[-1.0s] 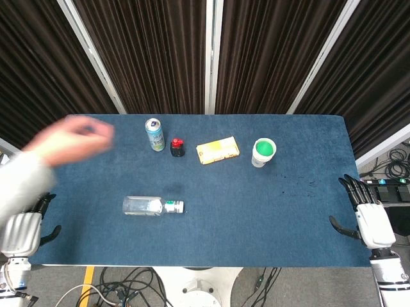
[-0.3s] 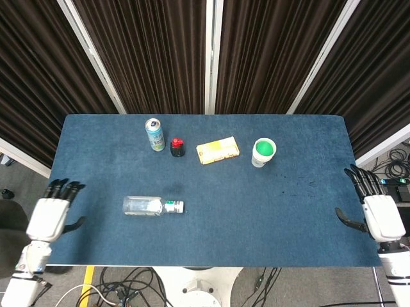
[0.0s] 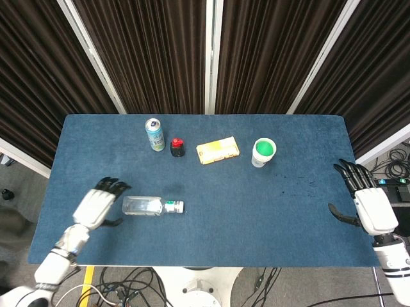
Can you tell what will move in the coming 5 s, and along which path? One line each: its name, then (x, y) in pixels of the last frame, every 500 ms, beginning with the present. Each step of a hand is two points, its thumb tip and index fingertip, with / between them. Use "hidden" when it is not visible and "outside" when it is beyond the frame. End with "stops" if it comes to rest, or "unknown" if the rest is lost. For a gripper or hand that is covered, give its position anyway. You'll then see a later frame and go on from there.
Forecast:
clear plastic bottle: (152, 206) (152, 206) (152, 203) (170, 200) (199, 200) (207, 197) stops
white bottle cap: (181, 207) (181, 207) (179, 200) (195, 192) (220, 190) (226, 187) (228, 186) (229, 188) (231, 188) (230, 187) (227, 185)
left robot hand: (122, 219)/(131, 187) (145, 219)/(154, 190) (143, 214)/(147, 189) (165, 213)/(164, 188) (197, 213)/(193, 187) (205, 210)/(200, 185) stops
right robot hand: (329, 204)/(334, 164) (327, 206)/(332, 167) (324, 206)/(329, 167) (298, 203)/(297, 165) (264, 205)/(256, 174) (249, 205)/(240, 176) (241, 207)/(233, 178) (236, 208)/(227, 178) (233, 210)/(224, 180) (233, 208)/(224, 178) (234, 205)/(224, 173)

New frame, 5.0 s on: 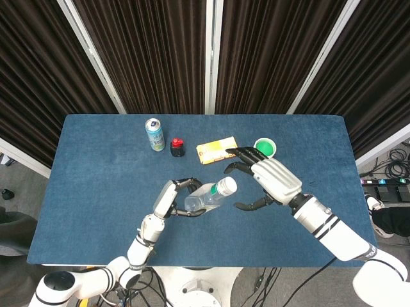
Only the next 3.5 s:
clear plastic bottle: (208, 196) (209, 196) (208, 196) (202, 193) (184, 188) (155, 194) (154, 191) (154, 191)
white bottle cap: (227, 185) (228, 187) (228, 186) (237, 183) (256, 177) (278, 186) (258, 199) (223, 205)
left robot hand: (206, 210)/(202, 185) (207, 211)/(203, 185) (206, 211)/(203, 185) (199, 207)/(196, 183) (180, 200)/(179, 178) (147, 203)/(151, 181) (130, 205)/(136, 166) (93, 210)/(94, 169)
right robot hand: (234, 205)/(224, 173) (234, 195)/(222, 171) (232, 195)/(222, 176) (240, 192)/(230, 175) (259, 187)/(250, 170) (279, 195)/(272, 179) (260, 207)/(253, 193) (251, 208)/(241, 185)

